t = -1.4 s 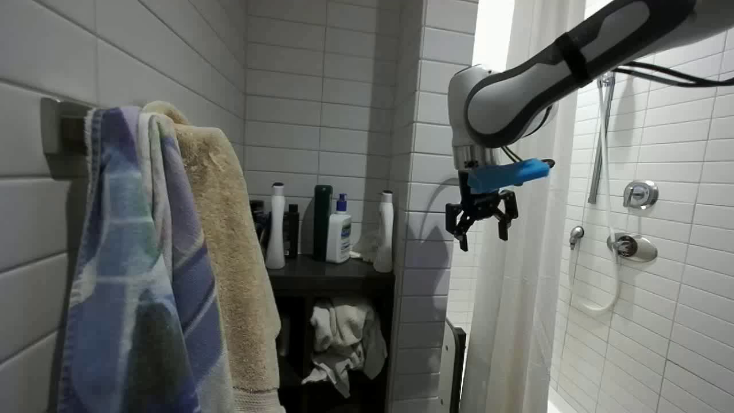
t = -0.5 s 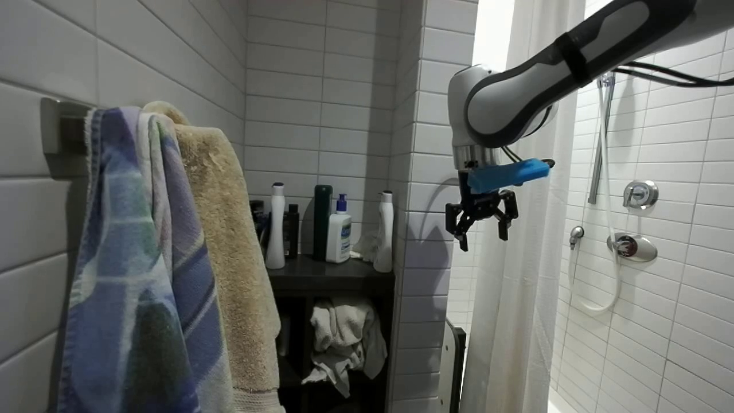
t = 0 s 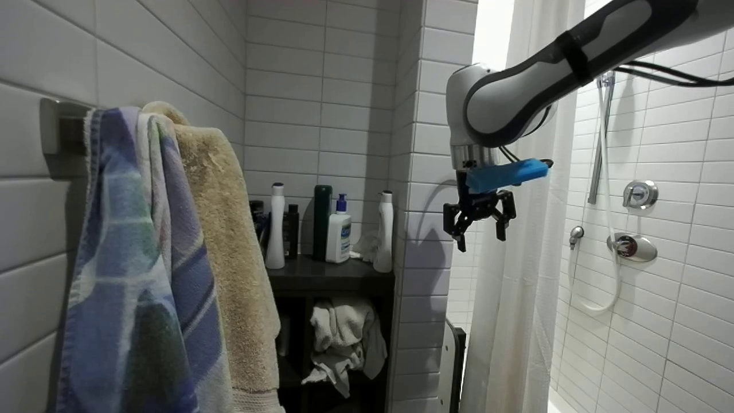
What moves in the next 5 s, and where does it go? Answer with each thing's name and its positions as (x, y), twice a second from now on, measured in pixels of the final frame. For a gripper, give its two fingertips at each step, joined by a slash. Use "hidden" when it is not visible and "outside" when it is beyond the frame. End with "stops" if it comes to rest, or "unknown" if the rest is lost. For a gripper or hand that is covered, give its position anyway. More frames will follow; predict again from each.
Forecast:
gripper: (499, 241)/(463, 251) (474, 244)/(437, 254) (428, 235)/(388, 236) (380, 212)/(339, 203) (349, 213)/(303, 200) (327, 171)/(279, 149) (294, 140)/(238, 109) (284, 118)/(227, 88) (285, 119)/(228, 87) (267, 61)/(204, 14) (247, 19)/outside

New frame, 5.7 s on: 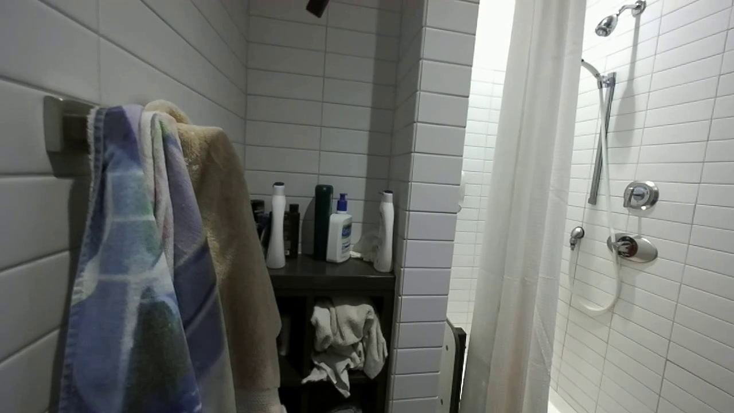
gripper: (309, 13)/outside (292, 34)/outside (268, 73)/(239, 38) (274, 72)/(248, 40) (273, 73)/(247, 40) (272, 68)/(246, 37) (259, 72)/(234, 47) (243, 71)/(222, 42) (243, 80)/(230, 53) (236, 89)/(226, 66) (230, 91)/(222, 72)

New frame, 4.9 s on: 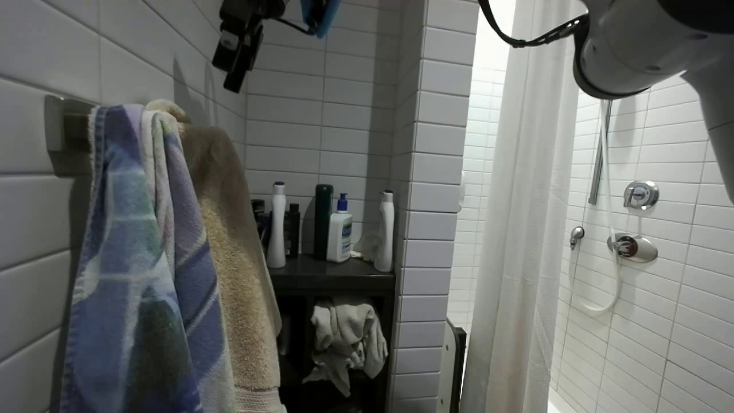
gripper: (230, 91)/(221, 71) (235, 103)/(228, 87) (234, 121)/(226, 109) (233, 133)/(225, 123) (216, 127)/(208, 119) (206, 122)/(201, 117) (217, 128)/(215, 125) (221, 130)/(220, 129) (217, 132)/(216, 132) stops

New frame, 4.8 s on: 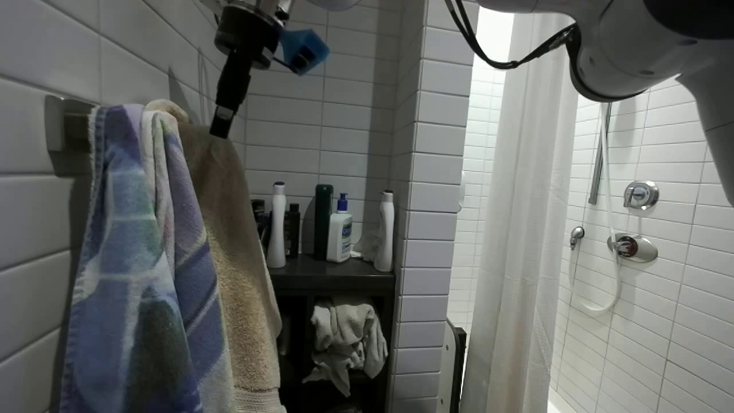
gripper: (219, 137)/(218, 137) (218, 136)/(217, 137) (218, 136)/(217, 137) (216, 122)/(213, 122) (205, 66)/(201, 64) (205, 70)/(198, 66) (205, 78)/(195, 74) (186, 86)/(175, 85) (190, 95)/(179, 95) (190, 112)/(179, 113) (187, 124)/(177, 127)

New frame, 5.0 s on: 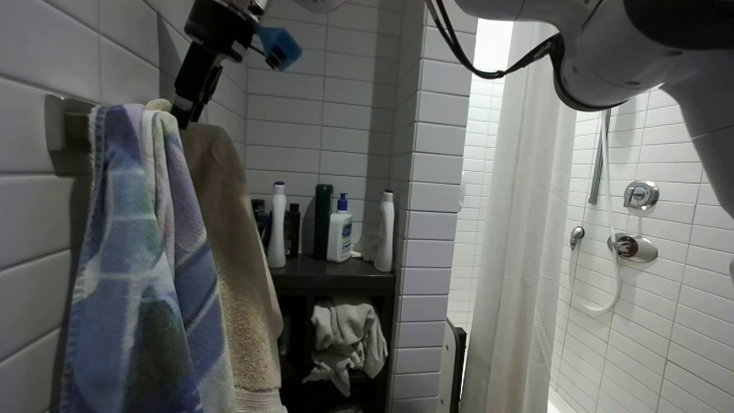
beige towel: (228, 264) (228, 261) (228, 258) (224, 243) (232, 213) (247, 183) (275, 153) (307, 130) (321, 149) (360, 159) (339, 200)
gripper: (187, 124)/(177, 127) (180, 126)/(172, 128) (182, 125)/(180, 126) (187, 99)/(184, 99) (217, 51)/(213, 50) (265, 14)/(261, 13) outside outside outside outside (349, 6)/(344, 6)

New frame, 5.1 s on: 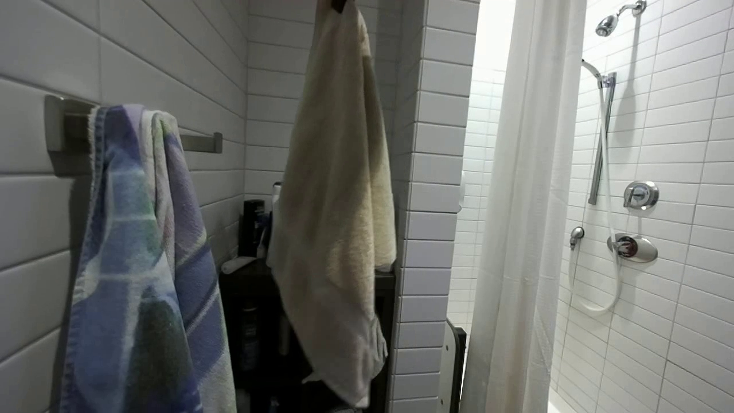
beige towel: (334, 206) (289, 244) (309, 251) (309, 252) (326, 248) (302, 265) (312, 276) (298, 297) (292, 242) (309, 190) (356, 173)
gripper: (342, 12)/(337, 12) (315, 58)/(310, 59) (316, 86)/(311, 88) (329, 97)/(324, 99) (329, 108)/(325, 110) (325, 120)/(321, 122) (316, 137)/(312, 140) (308, 154)/(304, 156) (302, 111)/(297, 113) (335, 49)/(330, 50) (361, 10)/(355, 11)

